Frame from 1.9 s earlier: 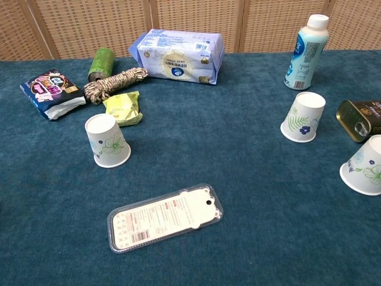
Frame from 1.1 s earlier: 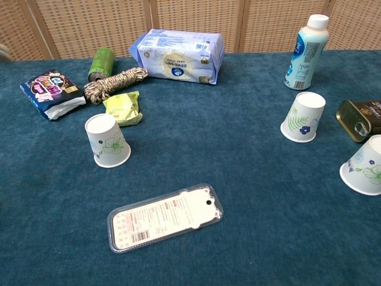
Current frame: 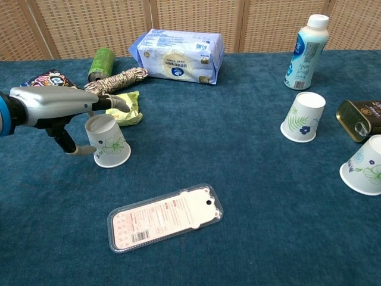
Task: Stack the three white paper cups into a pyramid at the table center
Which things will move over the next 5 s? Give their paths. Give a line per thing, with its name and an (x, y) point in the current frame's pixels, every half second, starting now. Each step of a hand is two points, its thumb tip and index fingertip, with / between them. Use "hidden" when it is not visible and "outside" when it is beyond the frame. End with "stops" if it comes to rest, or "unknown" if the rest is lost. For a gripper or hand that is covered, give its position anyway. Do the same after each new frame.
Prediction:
white paper cup with green flower: (107, 141) (113, 138) (131, 120) (183, 118) (208, 132) (213, 136) stops
left robot hand: (96, 149)/(129, 111) (107, 145)/(127, 126) (125, 127)/(145, 107) (179, 126)/(199, 105) (204, 140)/(224, 119) (201, 126)/(230, 90) (117, 102)/(155, 53) (23, 91)/(68, 32) outside outside outside
right robot hand: outside outside outside outside outside outside outside outside (380, 150)/(341, 111) (380, 166)/(333, 129) (380, 169)/(343, 142)

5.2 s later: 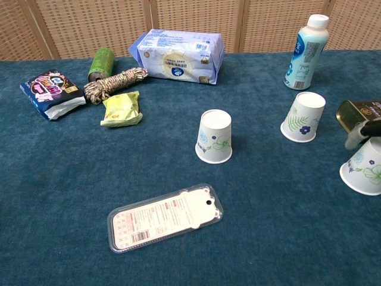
white paper cup with green flower: (368, 166) (373, 169) (354, 151) (310, 139) (276, 136) (260, 132) (250, 135) (247, 138) stops
right robot hand: (380, 170)/(348, 147) (380, 172)/(357, 159) (361, 157)/(333, 141) (316, 144)/(289, 130) (278, 140)/(255, 129) (261, 137)/(240, 126) (250, 138)/(230, 127) (251, 142)/(228, 129) (254, 141)/(219, 113) (262, 125)/(227, 95) (278, 109)/(243, 77)

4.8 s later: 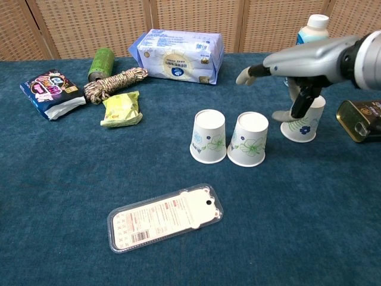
white paper cup with fern and blue flower: (303, 117) (303, 117) (303, 117) (303, 117) (304, 117) (302, 109) (292, 92) (274, 77) (244, 87) (229, 95) (230, 102)
right robot hand: (273, 116)/(237, 83) (286, 99)/(252, 67) (292, 108)/(260, 80) (300, 118)/(269, 93) (302, 120)/(279, 107) (297, 110)/(282, 108) (288, 92)/(270, 90) (271, 77)/(249, 77) (248, 91)/(218, 89) (227, 99)/(203, 97) (227, 107)/(205, 101)

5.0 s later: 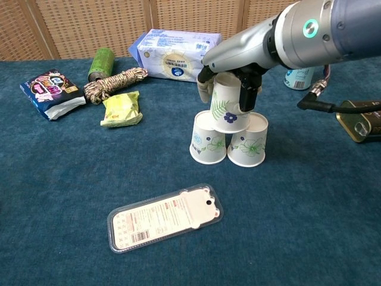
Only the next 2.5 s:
right robot hand: (227, 107)/(205, 101) (233, 105)/(197, 85) (247, 83)/(212, 64) (288, 61)/(251, 39) (361, 44)/(325, 13) outside

